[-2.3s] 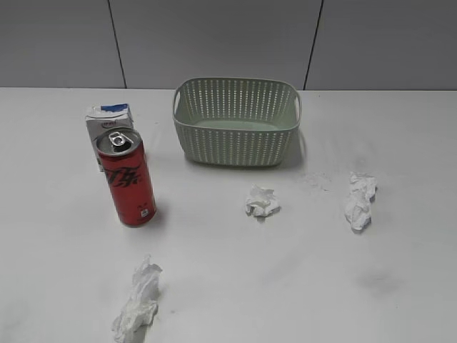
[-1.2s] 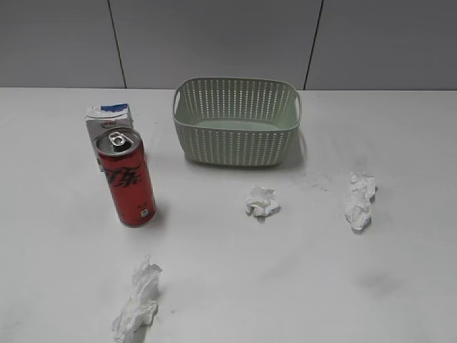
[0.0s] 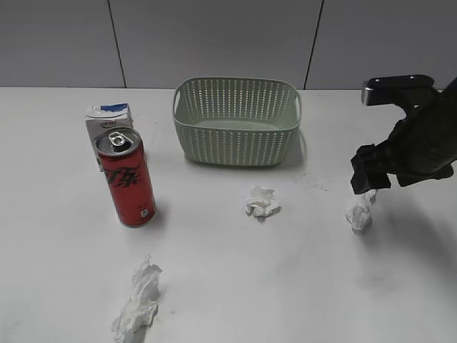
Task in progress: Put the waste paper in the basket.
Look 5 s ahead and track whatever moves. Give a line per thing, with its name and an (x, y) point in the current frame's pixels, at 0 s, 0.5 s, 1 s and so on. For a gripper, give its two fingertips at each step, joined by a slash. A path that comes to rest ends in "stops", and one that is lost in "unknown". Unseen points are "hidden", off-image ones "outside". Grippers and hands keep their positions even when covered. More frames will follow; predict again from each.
crumpled white tissue: (361, 201) (361, 202) (363, 195) (302, 101) (255, 53) (249, 127) (245, 129) (245, 129) hidden hidden hidden
small white paper wad: (262, 202) (262, 202) (262, 202) (262, 202) (262, 202) (262, 202) (262, 202) (262, 202) (262, 202) (267, 200) (267, 133)
robot's right gripper: (358, 184)/(396, 179) (343, 215)/(377, 212) (360, 202)/(364, 202) (325, 66)/(329, 65) (252, 74)/(260, 72) (241, 99)/(273, 92) (271, 123)/(305, 115) (245, 184)/(281, 175) (239, 200)/(273, 193) (255, 208)/(268, 206) (252, 102)/(253, 102)

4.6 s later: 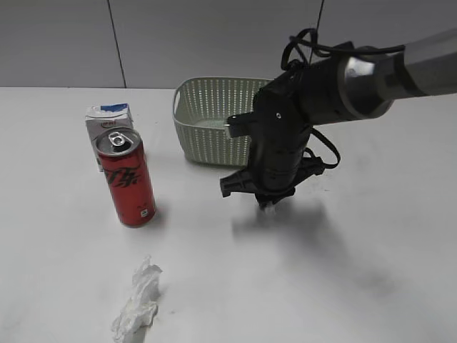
small white paper wad: (268, 199) (267, 117) (266, 54) hidden hidden hidden hidden hidden hidden hidden hidden
robot's left gripper: outside outside outside outside outside outside outside outside outside (53, 236)/(99, 254) (129, 273)/(171, 295)
robot's right gripper: (261, 204)/(265, 204) (253, 65)/(255, 65) (252, 77)/(256, 77) (235, 99)/(269, 91) (339, 74)/(375, 68) outside outside outside outside stops

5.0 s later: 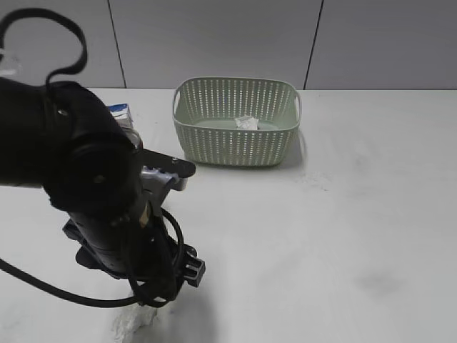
long twisted white tissue: (138, 301) (138, 301) (135, 301) (141, 281) (179, 157) (230, 52) (260, 93) (268, 126) stops
robot's left gripper: (129, 273)/(171, 295) (122, 288)/(163, 307) (135, 287)/(167, 302) (140, 301)/(144, 303) (198, 156)/(200, 157) (252, 19)/(253, 20) (247, 71)/(278, 86) (193, 13)/(232, 29) (55, 21)/(97, 29) outside outside

